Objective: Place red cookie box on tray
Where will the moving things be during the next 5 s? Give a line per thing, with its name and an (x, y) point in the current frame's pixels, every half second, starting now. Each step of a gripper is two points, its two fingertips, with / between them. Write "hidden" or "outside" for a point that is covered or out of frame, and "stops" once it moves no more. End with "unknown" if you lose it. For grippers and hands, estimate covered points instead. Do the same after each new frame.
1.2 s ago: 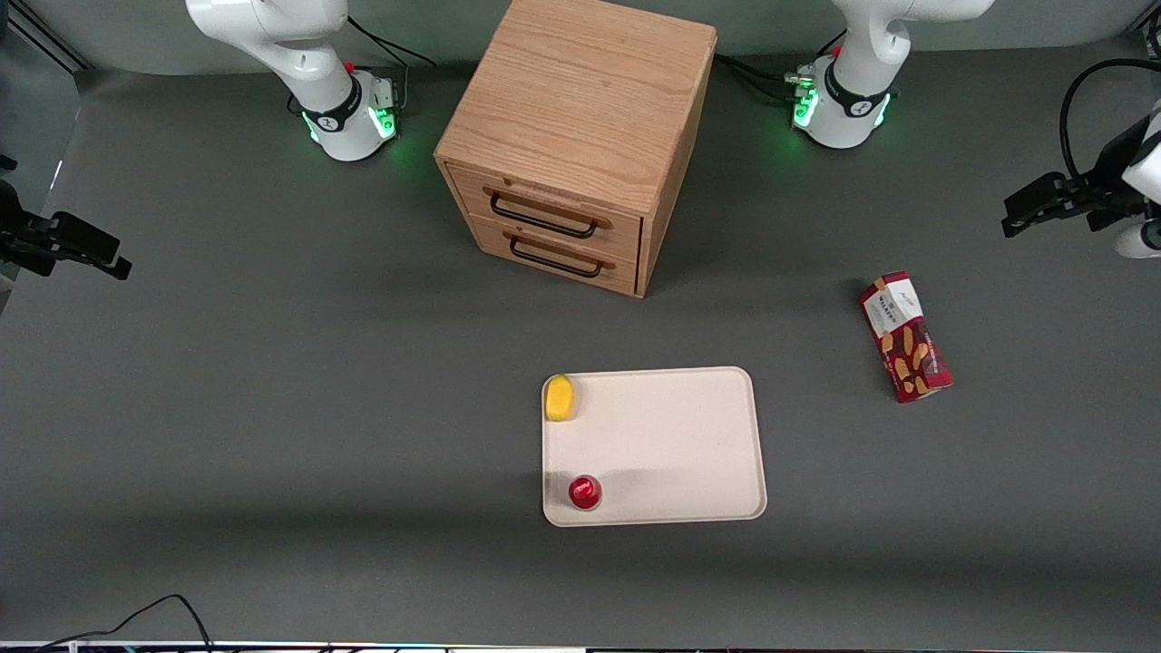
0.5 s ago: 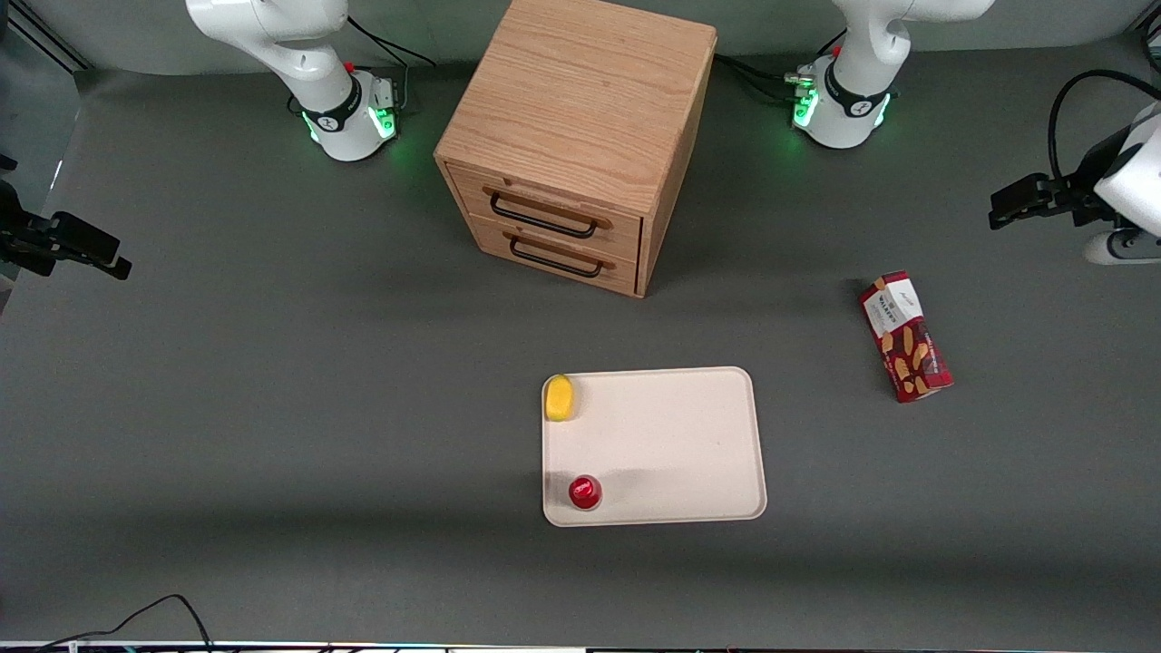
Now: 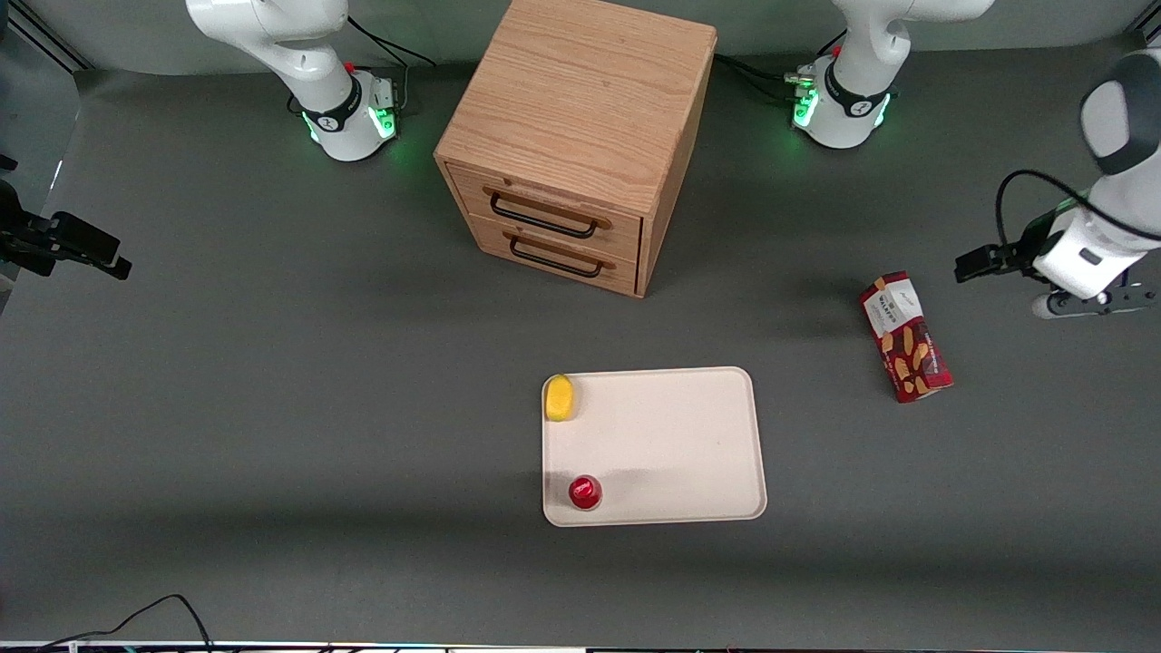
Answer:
red cookie box: (905, 337) (905, 337) (903, 337) (897, 333) (865, 315) (783, 351) (717, 412) (709, 428) (707, 436) stops
gripper: (961, 276)/(1022, 269) (912, 316)/(960, 306) (893, 342)/(933, 332) (901, 341)/(906, 339) (883, 305)/(886, 304) (774, 347)/(777, 346) (705, 434)/(707, 433) (705, 440)/(708, 439) (711, 445)/(715, 443) (711, 443)/(748, 425) (746, 381)/(805, 360)

